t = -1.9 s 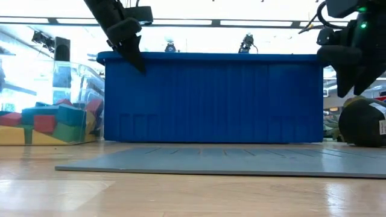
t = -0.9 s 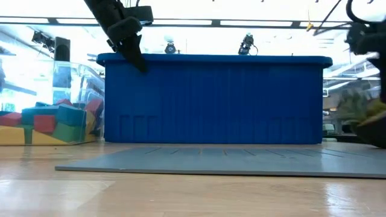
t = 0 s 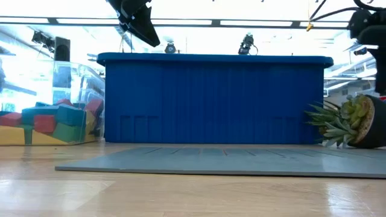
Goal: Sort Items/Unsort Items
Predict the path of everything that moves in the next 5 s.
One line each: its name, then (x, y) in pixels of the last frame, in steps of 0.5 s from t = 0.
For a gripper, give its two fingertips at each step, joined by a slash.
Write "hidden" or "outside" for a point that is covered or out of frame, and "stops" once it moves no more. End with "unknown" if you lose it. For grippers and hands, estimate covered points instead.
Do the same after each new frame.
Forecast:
succulent plant in black pot: (354, 121) (353, 121) (361, 120) (359, 120) (357, 121) (353, 122) (350, 122) (350, 122) stops
left gripper: (154, 46)/(159, 43) (154, 47)/(159, 44) (154, 48)/(159, 45) (154, 47)/(159, 44) (154, 47)/(159, 43) (155, 47)/(160, 43) (155, 47)/(160, 43) (155, 47)/(160, 43) (155, 47)/(160, 42) (157, 45)/(162, 40) (160, 41)/(165, 35)
right gripper: (378, 92)/(385, 95) (368, 98)/(381, 96) outside (372, 78)/(382, 76) (356, 85)/(367, 86) (334, 96)/(341, 101) (328, 93)/(335, 96) (332, 88)/(344, 86) (335, 105)/(351, 100) (333, 103)/(347, 100) (326, 92)/(338, 92)

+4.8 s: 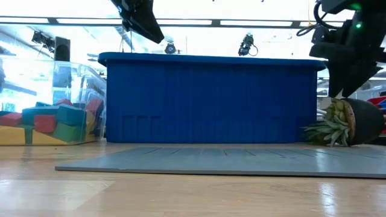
left gripper: (159, 43)/(163, 38) (162, 38)/(166, 31) (164, 27)/(168, 19) (162, 22)/(165, 12) (142, 39)/(148, 24) (118, 86)/(125, 68) (109, 115)/(118, 100) (101, 139)/(112, 128) (104, 139)/(117, 128) (111, 133)/(123, 122) (121, 132)/(132, 119)
right gripper: (331, 98)/(344, 97) (318, 84)/(327, 86) (303, 78)/(314, 82) (301, 75)/(312, 83) (325, 67)/(337, 82) (352, 63)/(369, 81) outside outside outside (358, 92)/(374, 103) outside

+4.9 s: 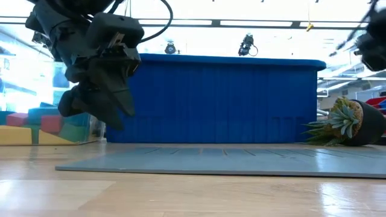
gray slotted divider sheet: (232, 159) (232, 159) (239, 160) (240, 161) (244, 162) (255, 163) (265, 164) (256, 164) stops
left gripper: (122, 130)/(133, 116) (116, 149)/(129, 139) (125, 151)/(141, 139) (126, 151)/(143, 139) (134, 152)/(150, 139) (151, 152)/(166, 140) (168, 153)/(182, 140) (138, 131)/(148, 125) (109, 121)/(117, 112) (98, 147)/(110, 137) (101, 151)/(114, 140)

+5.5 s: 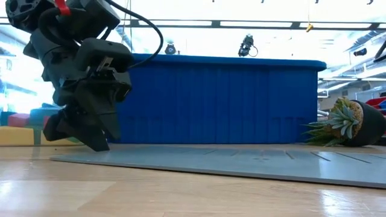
gray slotted divider sheet: (253, 163) (253, 158) (253, 152) (225, 107) (214, 53) hidden hidden hidden hidden hidden (167, 6)
left gripper: (106, 151)/(118, 140) (116, 142)/(128, 128) (127, 133)/(138, 116) (142, 95)/(148, 74) outside outside outside outside outside outside outside

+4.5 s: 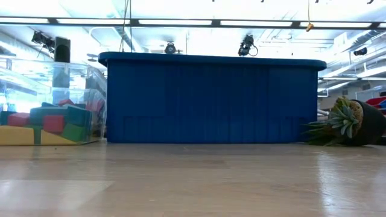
large blue plastic bin: (212, 99) (212, 99) (212, 99) (212, 99) (212, 99) (212, 99) (212, 99) (212, 98) (212, 96) (213, 87) (214, 79)
gray slotted divider sheet: hidden (167, 6) (147, 5) (125, 6) (119, 7) (118, 11) (119, 12) (119, 13) (119, 13) (118, 12) (109, 10)
right gripper: outside outside outside outside outside (243, 39)/(246, 43) (249, 53)/(252, 56) (243, 61)/(247, 66) (243, 70)/(245, 74) (235, 58)/(235, 62) (229, 47)/(228, 51)

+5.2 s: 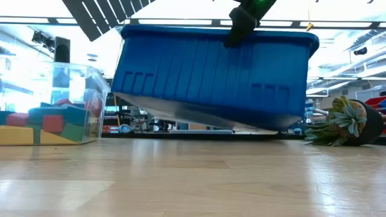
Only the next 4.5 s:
large blue plastic bin: (215, 77) (222, 75) (209, 87) (206, 94) (205, 96) (205, 96) (204, 96) (202, 95) (200, 93) (199, 92)
right gripper: (227, 44)/(226, 48) (226, 41)/(224, 45) (210, 56)/(209, 60) (205, 63)/(205, 67) (225, 37)/(228, 40) (262, 35)/(270, 36) (273, 49)/(282, 50) (268, 54)/(273, 57) (255, 54)/(258, 58) (242, 50)/(244, 54)

